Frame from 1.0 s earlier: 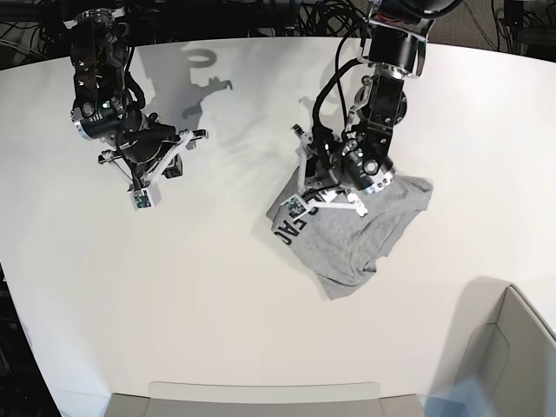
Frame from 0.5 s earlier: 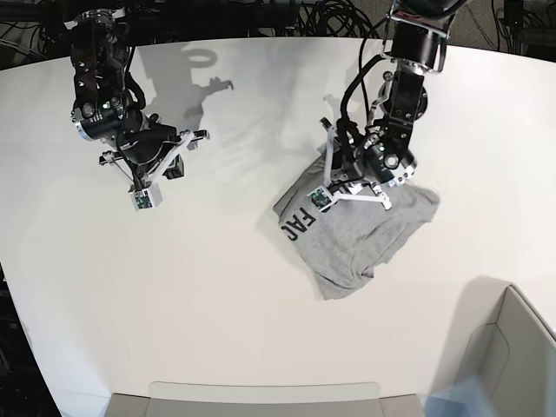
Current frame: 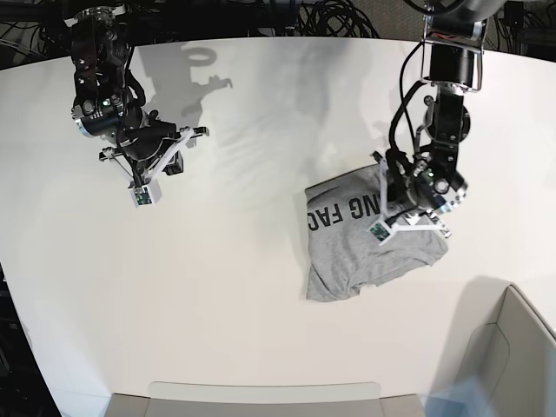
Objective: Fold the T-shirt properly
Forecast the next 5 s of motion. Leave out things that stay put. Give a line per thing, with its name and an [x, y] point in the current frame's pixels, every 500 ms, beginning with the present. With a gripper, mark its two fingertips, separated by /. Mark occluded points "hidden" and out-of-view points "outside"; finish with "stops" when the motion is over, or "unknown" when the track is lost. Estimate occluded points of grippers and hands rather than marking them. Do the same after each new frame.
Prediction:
grey printed T-shirt: [372, 231] [372, 231] [372, 231] [388, 227] [405, 222] [429, 205] [440, 196] stops
robot's left gripper: [394, 197]/[394, 196] [366, 239]/[366, 238] [338, 232]/[337, 232] [346, 226]/[345, 226] [394, 186]/[394, 185] [439, 179]/[438, 179] [453, 180]/[453, 179] [441, 103]/[441, 103] [445, 49]/[445, 49] outside outside
robot's right gripper: [175, 170]/[175, 170] [176, 165]/[176, 165] [174, 156]/[173, 156] [175, 152]/[174, 152] [179, 150]/[179, 150] [191, 152]/[190, 152] [193, 132]/[193, 133] [198, 47]/[197, 47] outside outside outside

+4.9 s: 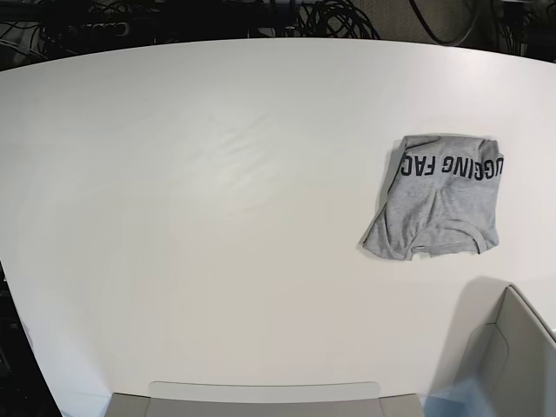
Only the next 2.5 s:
robot's right gripper: outside outside outside outside [117, 11]/[117, 11] [115, 17]/[114, 17]

